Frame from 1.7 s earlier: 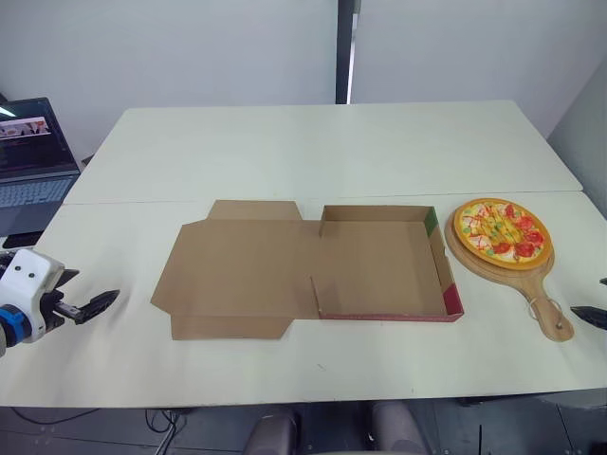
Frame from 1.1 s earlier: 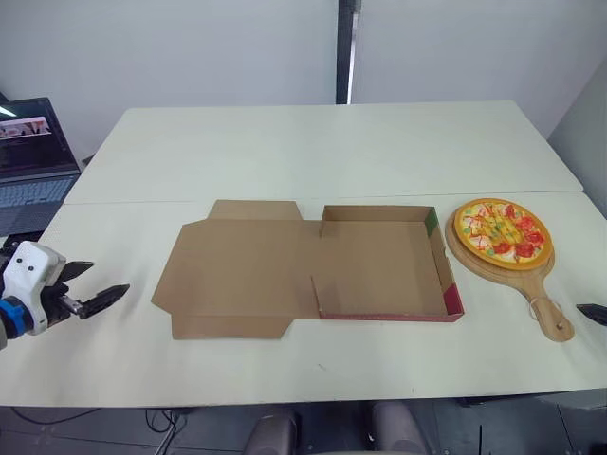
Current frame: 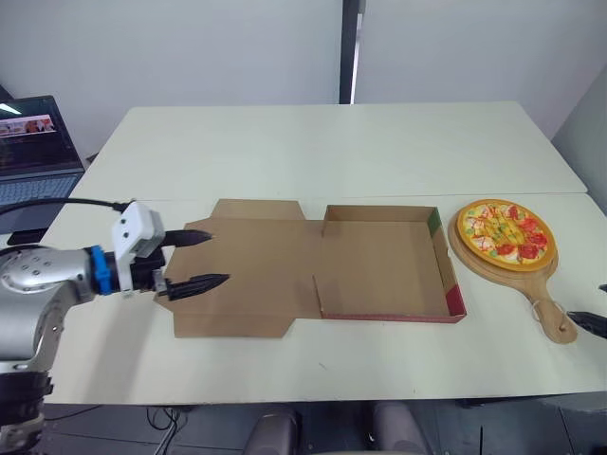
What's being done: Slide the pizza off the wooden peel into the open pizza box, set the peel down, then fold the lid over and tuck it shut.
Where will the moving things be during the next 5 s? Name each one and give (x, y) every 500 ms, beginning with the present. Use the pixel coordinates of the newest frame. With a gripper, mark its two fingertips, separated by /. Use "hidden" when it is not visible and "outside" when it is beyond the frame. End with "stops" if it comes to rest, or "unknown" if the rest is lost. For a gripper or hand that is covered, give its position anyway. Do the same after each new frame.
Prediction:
toy pizza: (503, 233) (507, 228) (512, 224) (516, 219) (521, 214) (474, 207) (436, 202) (432, 206) (418, 218) (380, 257) (380, 262)
wooden pizza peel: (507, 256) (512, 252) (516, 248) (520, 245) (525, 241) (483, 229) (449, 220) (448, 219) (450, 216) (470, 204) (510, 192)
left gripper: (213, 236)/(230, 276) (245, 231)/(258, 276) (276, 226)/(285, 275) (307, 221)/(312, 275) (339, 216)/(339, 275) (309, 217)/(313, 272) (285, 220)/(293, 272) (289, 227)/(294, 280) (293, 233)/(296, 288) (297, 233)/(300, 288) (307, 227)/(311, 283)
right gripper: (566, 313)/(598, 287) (561, 304)/(587, 283) (555, 295)/(576, 279) (549, 286)/(565, 275) (543, 277)/(554, 271) (519, 266)/(532, 252) (500, 256)/(514, 236) (502, 250)/(512, 229) (506, 244)/(514, 222) (526, 234)/(536, 213) (562, 233)/(576, 215)

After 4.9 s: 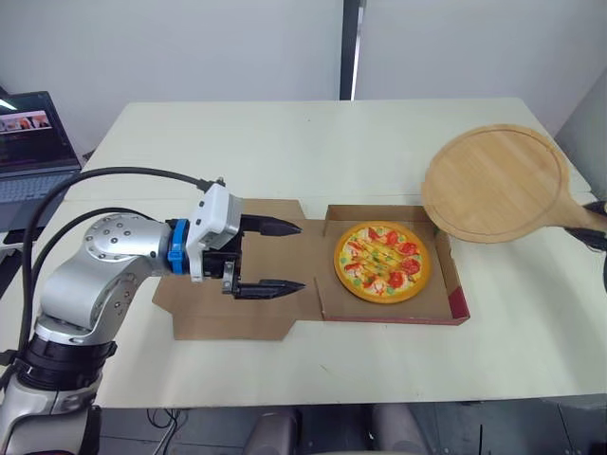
wooden pizza peel: (508, 187) (518, 215) (528, 244) (530, 250) stops
cardboard pizza box: (306, 267) (306, 267) (306, 267) (306, 267) (306, 267) (306, 267) (306, 267) (306, 267) (305, 265) (300, 257) (301, 236)
left gripper: (303, 230)/(306, 285) (324, 216)/(329, 273) (345, 202)/(351, 260) (306, 220)/(310, 262) (251, 246)/(253, 267) (207, 278)/(205, 287) (205, 322)/(201, 346) (220, 303)/(220, 335) (226, 303)/(227, 327) (226, 296)/(227, 301) (236, 265)/(237, 269)
right gripper: (563, 227)/(578, 208) (557, 257)/(572, 243) (550, 287)/(566, 279) (502, 284)/(516, 263) (443, 273)/(455, 233) (393, 267)/(402, 213) (380, 282)/(380, 228) (376, 280)/(374, 224) (371, 279)/(370, 223) (371, 276)/(370, 220) (373, 261)/(379, 209)

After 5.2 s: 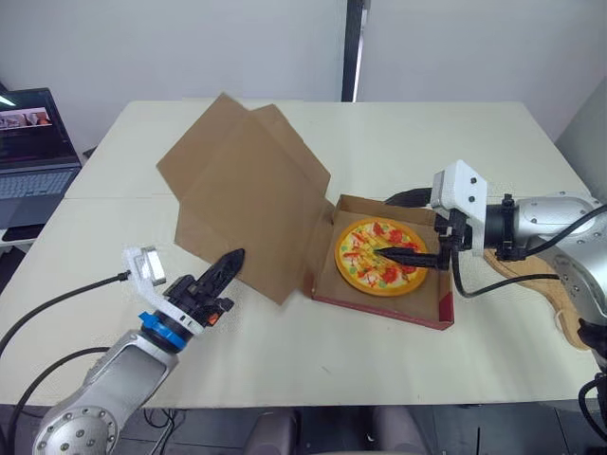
toy pizza: (381, 257) (381, 257) (381, 257) (378, 257) (361, 259) (349, 261) (349, 264) (351, 264) (352, 264) (357, 262) (371, 258)
cardboard pizza box: (304, 225) (325, 214) (337, 213) (345, 212) (347, 205) (351, 201) (355, 203) (356, 203) (355, 202) (361, 197) (382, 188)
left gripper: (244, 248)/(245, 253) (276, 247)/(276, 251) (291, 248)/(291, 252) (293, 241)/(292, 244) (280, 199)/(279, 202) (281, 172)/(280, 174) (286, 166)/(285, 169) (287, 168)/(286, 171) (287, 168)/(286, 171) (294, 163)/(293, 166) (317, 152)/(316, 155)
right gripper: (374, 251)/(384, 202) (425, 193)/(435, 177) (442, 220)/(451, 204) (444, 241)/(451, 222) (428, 249)/(433, 237) (417, 268)/(422, 258) (424, 243)/(435, 228) (422, 197)/(443, 181) (414, 173)/(428, 165) (421, 161)/(424, 160) (446, 158)/(449, 157)

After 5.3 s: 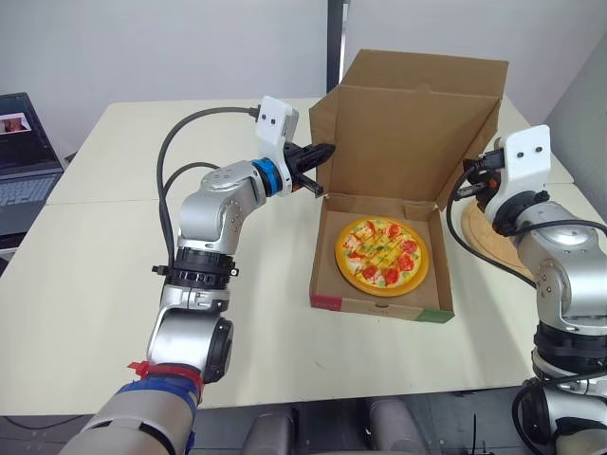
toy pizza: (381, 256) (383, 258) (384, 259) (387, 262) (393, 267) (394, 272) (391, 275) (377, 272) (367, 269) (376, 276) (380, 279)
cardboard pizza box: (398, 185) (398, 187) (398, 188) (401, 192) (411, 206) (410, 214) (407, 218) (390, 210) (378, 209) (385, 224) (391, 242)
left gripper: (335, 146)/(334, 149) (334, 147)/(333, 150) (333, 149)/(332, 152) (335, 153)/(333, 156) (341, 168)/(340, 171) (337, 176)/(335, 178) (332, 178)/(331, 180) (320, 168)/(319, 171) (312, 166)/(311, 169) (315, 187)/(313, 190) (318, 204)/(316, 206)
right gripper: (463, 161)/(466, 159) (461, 163)/(464, 161) (460, 165)/(463, 163) (461, 168)/(464, 166) (469, 178)/(471, 177) (468, 193)/(471, 193) (463, 197)/(466, 197) (447, 191)/(450, 191) (439, 189)/(442, 189) (443, 197)/(446, 197) (446, 209)/(449, 209)

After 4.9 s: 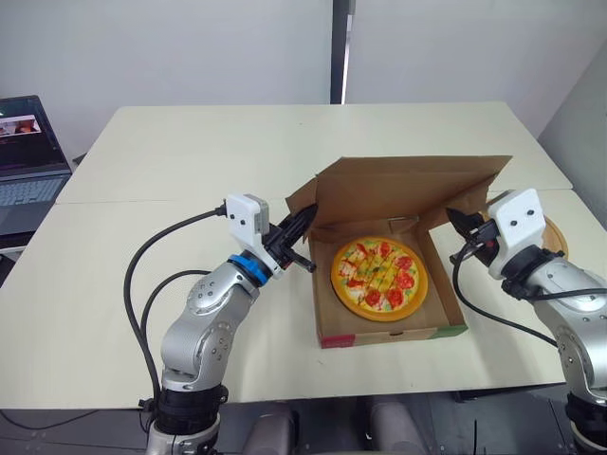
toy pizza: (379, 279) (380, 279) (375, 279) (373, 280) (371, 280) (371, 279) (367, 268) (367, 266) (369, 268) stops
cardboard pizza box: (391, 242) (392, 243) (381, 246) (376, 248) (374, 245) (379, 237) (377, 218) (377, 221) (381, 238) (380, 260) (378, 266)
left gripper: (318, 204)/(316, 206) (319, 204)/(317, 206) (326, 215)/(291, 202) (306, 224)/(274, 206) (302, 212)/(288, 207) (304, 198)/(302, 200) (313, 174)/(311, 177) (314, 177)/(312, 179) (317, 192)/(315, 194) (318, 209)/(316, 211) (331, 230)/(303, 215)
right gripper: (446, 209)/(449, 209) (446, 209)/(449, 209) (435, 208)/(438, 208) (432, 209)/(434, 209) (431, 207)/(434, 207) (432, 202)/(435, 202) (436, 197)/(439, 196) (439, 196)/(442, 196) (441, 206)/(444, 206) (442, 221)/(445, 221) (439, 227)/(442, 226)

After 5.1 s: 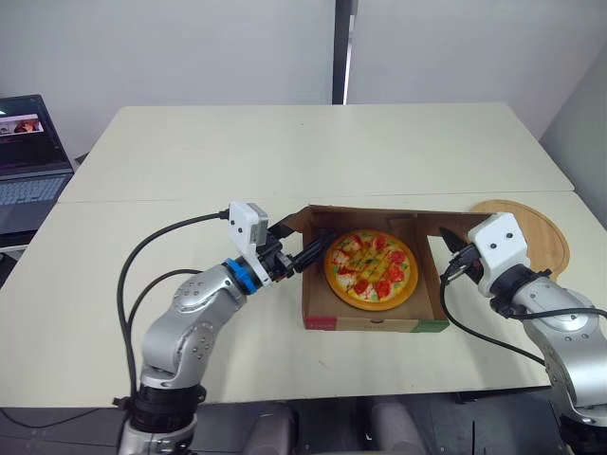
left gripper: (334, 234)/(300, 215) (316, 233)/(296, 218) (298, 231)/(292, 222) (297, 232)/(296, 224) (307, 231)/(306, 225) (285, 208)/(285, 205) (332, 201)/(330, 198) (334, 213)/(332, 210) (336, 226)/(334, 222) (337, 236)/(335, 232) (337, 241)/(335, 237)
right gripper: (438, 227)/(441, 227) (435, 226)/(438, 225) (433, 224)/(435, 223) (432, 222)/(435, 222) (430, 224)/(432, 223) (432, 224)/(434, 224) (430, 226)/(432, 225) (457, 220)/(460, 218) (484, 215)/(487, 211) (479, 228)/(482, 223) (447, 252)/(449, 247)

